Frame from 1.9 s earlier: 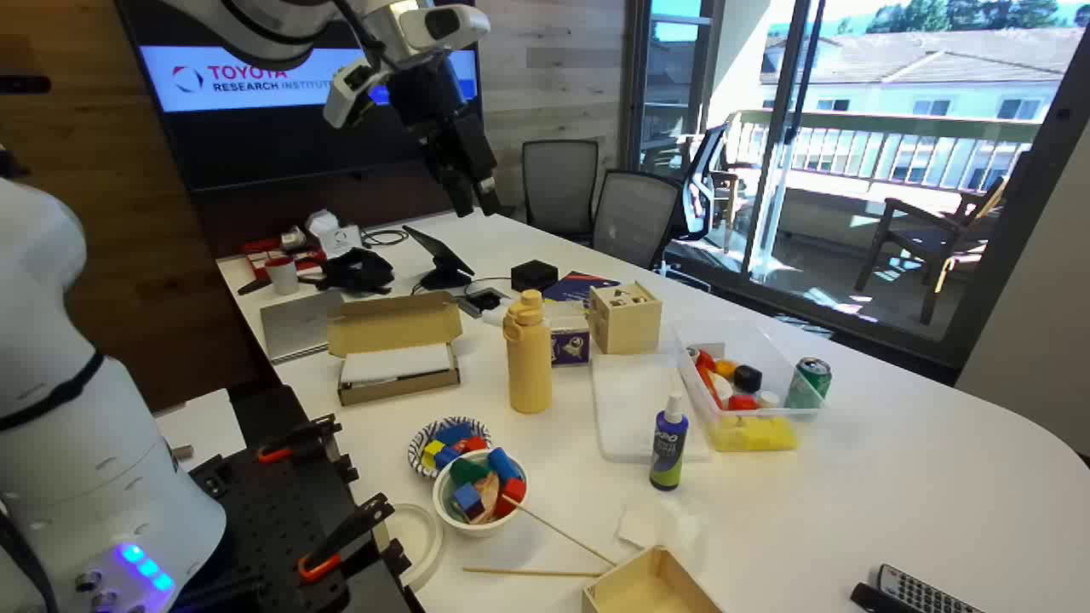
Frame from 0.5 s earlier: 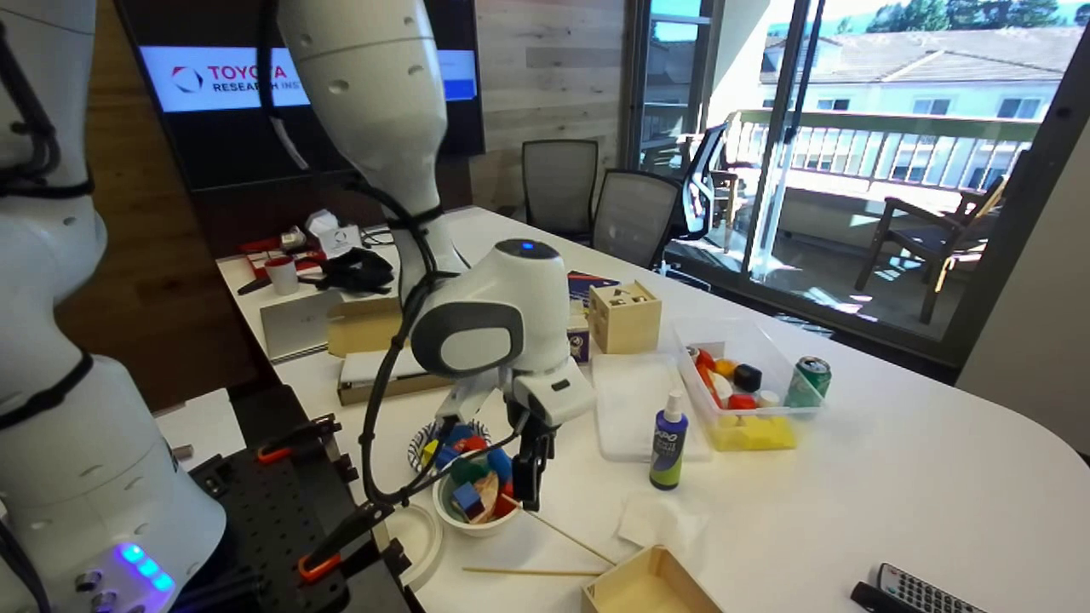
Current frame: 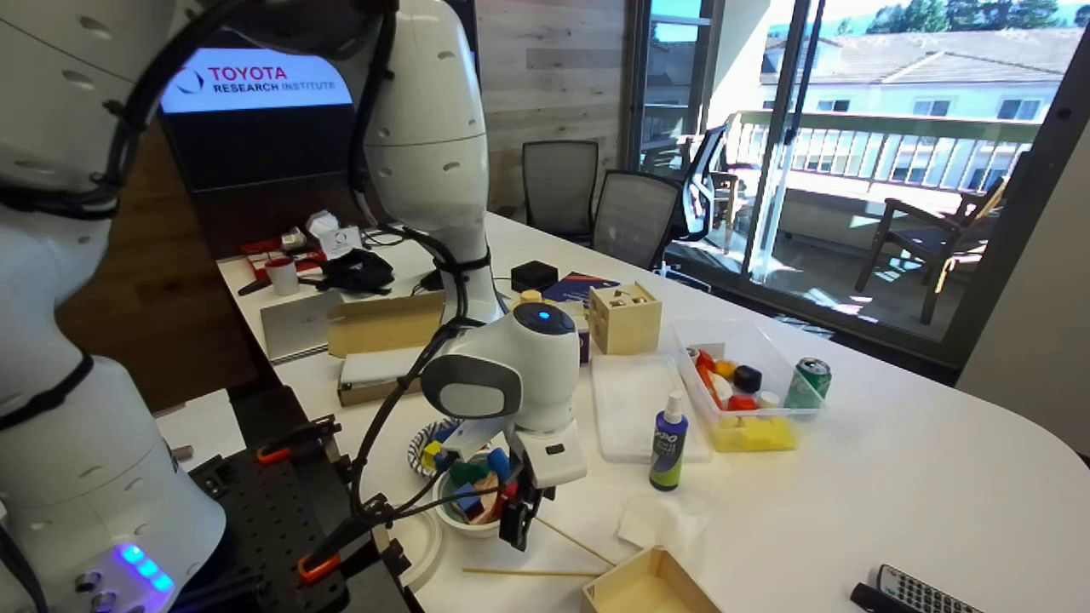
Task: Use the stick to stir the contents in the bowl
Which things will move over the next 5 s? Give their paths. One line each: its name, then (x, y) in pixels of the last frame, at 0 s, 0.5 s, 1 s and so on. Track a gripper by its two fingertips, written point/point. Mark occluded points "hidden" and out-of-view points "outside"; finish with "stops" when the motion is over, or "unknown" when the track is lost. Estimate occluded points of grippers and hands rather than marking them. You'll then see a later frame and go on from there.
thin wooden stick: (559, 530) (559, 530) (559, 530) (560, 533) (561, 536) (566, 533) (576, 517) (536, 494) (499, 473) (499, 473) (517, 482)
gripper: (522, 545)/(548, 498) (538, 564)/(567, 516) (559, 570)/(585, 522) (569, 585)/(594, 540) (587, 577)/(597, 559) (599, 569)/(601, 566) (600, 528)/(602, 525) (556, 510)/(558, 509) (504, 474)/(507, 474) (516, 478)/(520, 478) (539, 494)/(542, 494)

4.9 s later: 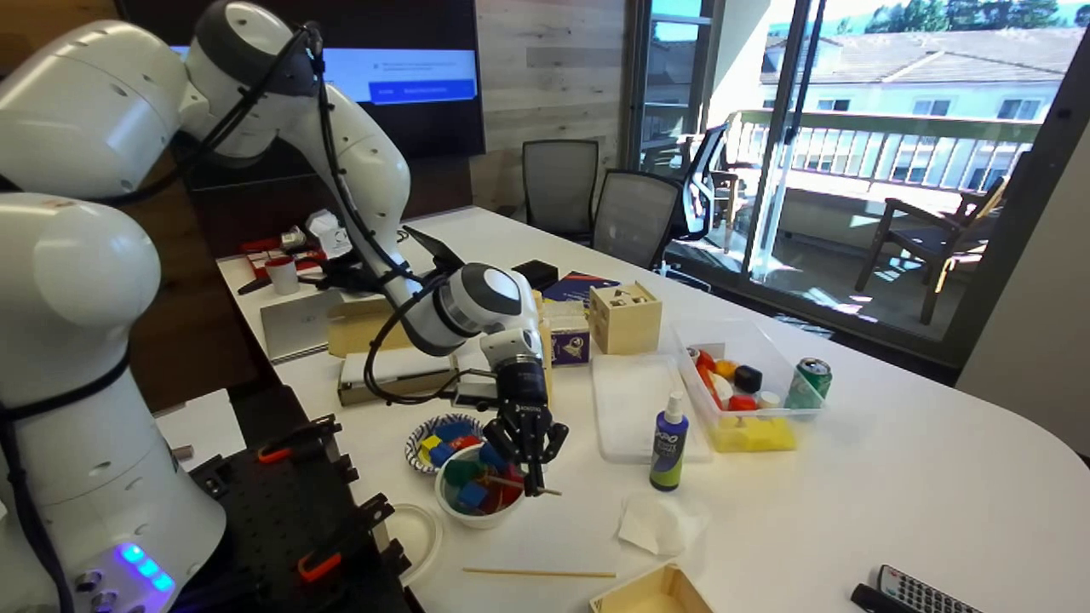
thin wooden stick: (516, 484) (519, 476) (522, 469) (524, 462) (513, 464) (507, 465) (519, 455) (516, 458) (514, 458) (527, 451) (532, 446)
white bowl with colored blocks: (480, 485) (480, 480) (480, 475) (480, 470) (479, 468) (480, 466) (487, 461) (487, 461) (488, 460) (504, 448) (513, 443)
gripper: (536, 491)/(539, 491) (539, 494)/(542, 494) (538, 479)/(541, 480) (543, 463)/(546, 463) (525, 472)/(529, 473) (523, 465)/(526, 465) (538, 452)/(541, 451) (531, 453)/(535, 453) (528, 457)/(531, 457) (544, 452)/(546, 451) (548, 447)/(551, 446)

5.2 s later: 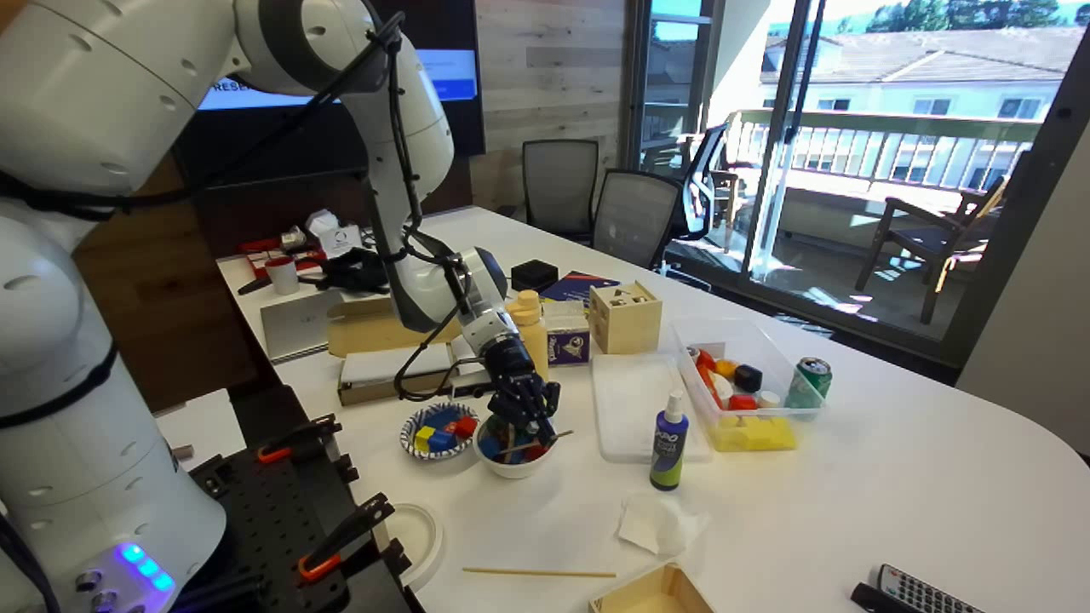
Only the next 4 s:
thin wooden stick: (531, 444) (535, 442) (540, 441) (554, 444) (560, 451) (559, 453) (559, 439) (567, 452) (574, 484)
gripper: (548, 444)/(551, 443) (548, 440)/(552, 440) (554, 437)/(556, 437) (567, 439)/(570, 439) (578, 453)/(580, 452) (578, 458)/(580, 457) (571, 445)/(573, 443) (590, 450)/(592, 448) (574, 515)/(577, 513)

